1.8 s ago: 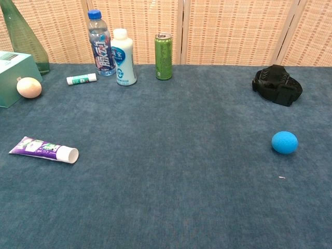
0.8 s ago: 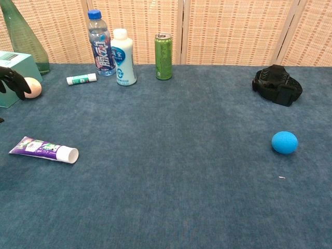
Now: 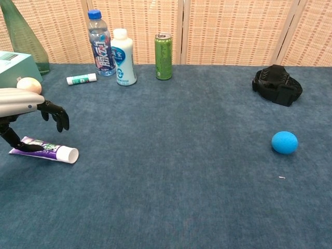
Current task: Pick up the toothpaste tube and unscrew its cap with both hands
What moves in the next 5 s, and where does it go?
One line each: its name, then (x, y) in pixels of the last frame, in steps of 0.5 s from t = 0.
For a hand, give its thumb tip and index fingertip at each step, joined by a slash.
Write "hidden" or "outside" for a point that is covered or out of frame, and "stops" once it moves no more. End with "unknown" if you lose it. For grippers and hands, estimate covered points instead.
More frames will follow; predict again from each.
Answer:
purple toothpaste tube with white cap: (45, 150) (45, 150) (45, 150) (43, 152) (43, 148) (55, 129) (74, 117) (99, 113) (112, 105) (115, 102) (116, 99)
left robot hand: (43, 149)/(67, 130) (42, 155)/(64, 137) (45, 158)/(62, 142) (50, 157)/(60, 144) (53, 149)/(58, 136) (59, 127)/(64, 112) (76, 115)/(85, 95) (102, 111)/(113, 89) (115, 102)/(127, 80) (117, 99)/(130, 75) (118, 96)/(129, 73)
right robot hand: outside outside outside outside outside outside (305, 56)/(271, 21) (240, 67)/(191, 21) (195, 76)/(140, 32) (179, 74)/(134, 45) (171, 76)/(132, 54)

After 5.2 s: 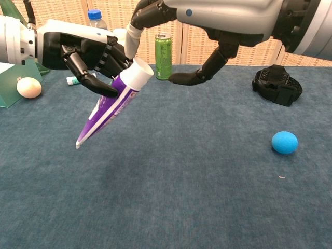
purple toothpaste tube with white cap: (116, 98) (118, 98) (115, 98) (114, 97) (117, 93) (121, 89) (111, 81) (105, 76) (104, 65) (101, 60) (101, 72)
left robot hand: (118, 93)/(129, 72) (119, 93)/(129, 72) (118, 93)/(129, 73) (118, 91)/(129, 71) (119, 85)/(128, 62) (119, 81)/(126, 48) (114, 73)/(128, 44) (109, 64)/(123, 40) (105, 51)/(116, 28) (102, 46)/(113, 23) (103, 60)/(115, 37)
right robot hand: (169, 78)/(130, 58) (161, 78)/(129, 62) (157, 80)/(133, 66) (156, 76)/(132, 64) (152, 65)/(128, 53) (148, 53)/(125, 38) (150, 47)/(133, 33) (158, 48)/(146, 37) (167, 52)/(164, 45) (172, 59)/(170, 52) (174, 27)/(169, 19)

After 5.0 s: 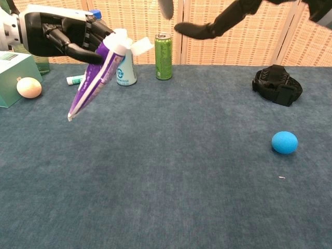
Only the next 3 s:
purple toothpaste tube with white cap: (101, 72) (102, 97) (97, 117) (98, 133) (99, 136) stops
left robot hand: (103, 60)/(115, 37) (103, 93)/(112, 76) (98, 115)/(105, 102) (86, 106)/(104, 91) (31, 74)/(48, 54) outside outside
right robot hand: (174, 27)/(169, 19) (234, 5)/(227, 3) outside outside outside outside outside

